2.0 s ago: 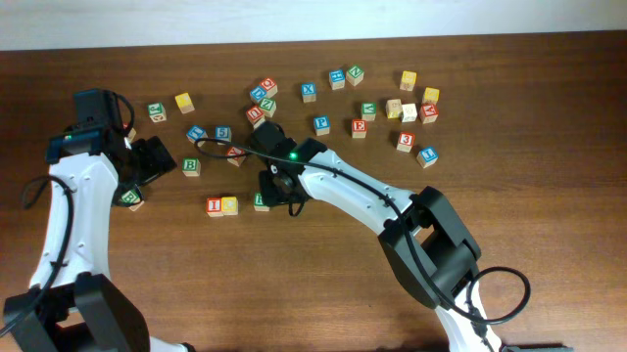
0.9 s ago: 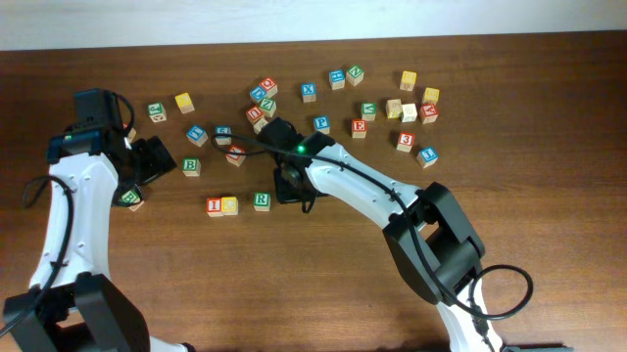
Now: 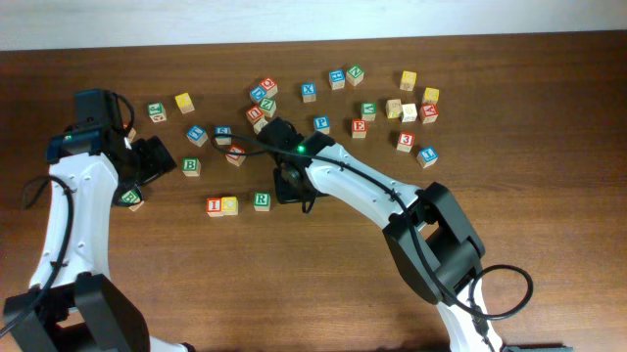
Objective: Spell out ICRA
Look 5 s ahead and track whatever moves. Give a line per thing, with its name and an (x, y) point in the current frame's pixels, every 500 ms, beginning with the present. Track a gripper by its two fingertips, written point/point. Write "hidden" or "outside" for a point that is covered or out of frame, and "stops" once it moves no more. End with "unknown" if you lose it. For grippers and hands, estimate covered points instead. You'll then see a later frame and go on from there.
robot's right gripper: (297, 194)/(298, 194) (297, 194)/(298, 194) (297, 194)/(298, 194) (296, 194)/(298, 193) (284, 193)/(286, 193) (272, 198)/(274, 198) (280, 200)/(282, 200) (267, 202)/(269, 202) stops

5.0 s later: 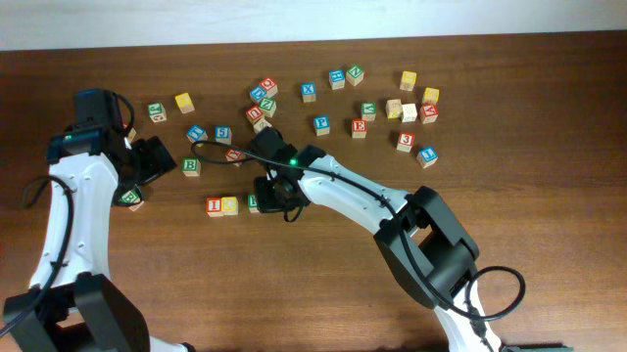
robot's right gripper: (267, 205)/(270, 205) (267, 205)/(270, 205) (267, 205)/(270, 205) (267, 205)/(270, 205) (265, 207)/(268, 207) (271, 197)/(273, 197) (269, 199)/(271, 198) (269, 195)/(269, 195) (264, 194)/(264, 194) (263, 204)/(264, 204) (262, 206)/(263, 206)

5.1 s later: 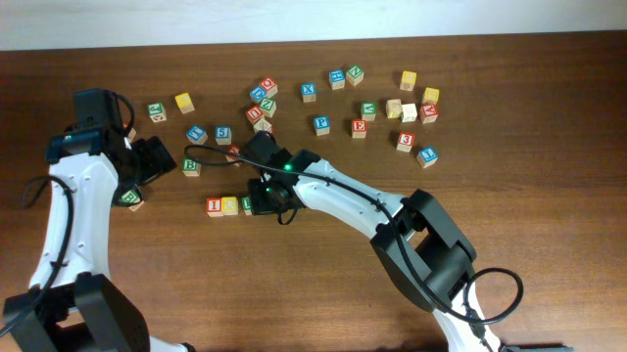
robot's right gripper: (262, 206)/(262, 206) (256, 206)/(256, 206) (257, 208)/(257, 208) (253, 205)/(254, 205) (259, 211)/(260, 211) (252, 234)/(252, 233) (247, 233)/(248, 233) (243, 230)/(244, 230) (243, 225)/(243, 225) stops

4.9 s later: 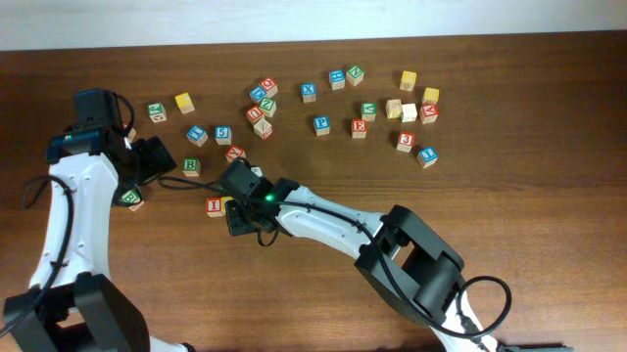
pale yellow block: (394, 109) (394, 109) (394, 109) (394, 109) (394, 109) (394, 109) (394, 109) (394, 109) (384, 111) (378, 111) (377, 110)
robot's right gripper: (239, 221)/(240, 221) (252, 233)/(253, 233) (286, 215)/(289, 215) (310, 204)/(310, 204) (384, 123)/(432, 125) (446, 87)/(492, 100) (436, 83)/(439, 83) (393, 99)/(415, 99) (368, 105)/(394, 107) (365, 97)/(391, 98) (403, 91)/(433, 94)

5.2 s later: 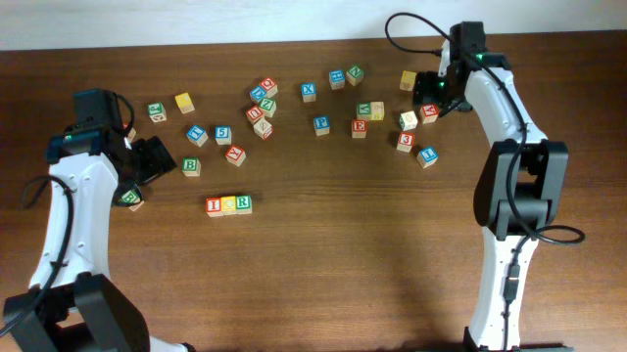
red A block: (428, 113) (428, 113) (428, 113) (430, 114) (422, 118) (398, 127) (350, 156) (322, 180) (318, 188) (319, 193) (319, 198)
robot's right gripper: (415, 96)/(447, 100) (405, 119)/(443, 123) (417, 109)/(446, 110) (425, 111)/(439, 112) (432, 110)/(436, 110) (397, 120)/(401, 120) (338, 154)/(342, 154) (316, 176)/(320, 175) (312, 193)/(319, 193) (302, 197)/(330, 194) (315, 173)/(342, 172)

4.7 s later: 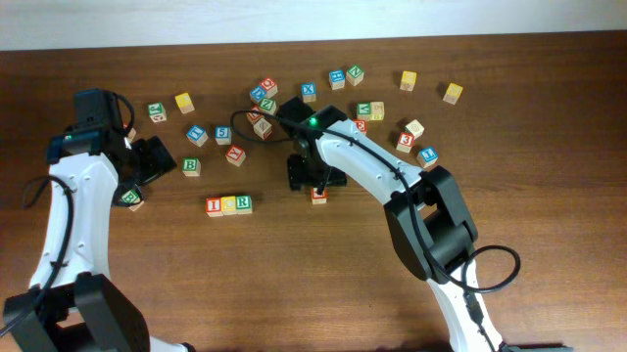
red A block: (319, 195) (319, 200) (318, 205) (313, 209) (312, 209) (307, 209) (307, 209) (307, 209) hidden (307, 209) (306, 207)
robot's right gripper: (300, 185)/(329, 183) (325, 176)/(351, 175) (330, 200)/(357, 199) (326, 215)/(354, 214) (323, 222)/(354, 221) (322, 228)/(353, 227) (318, 222)/(346, 220) (311, 227)/(345, 221) (308, 230)/(346, 225) (314, 229)/(351, 225) (316, 226)/(350, 223)

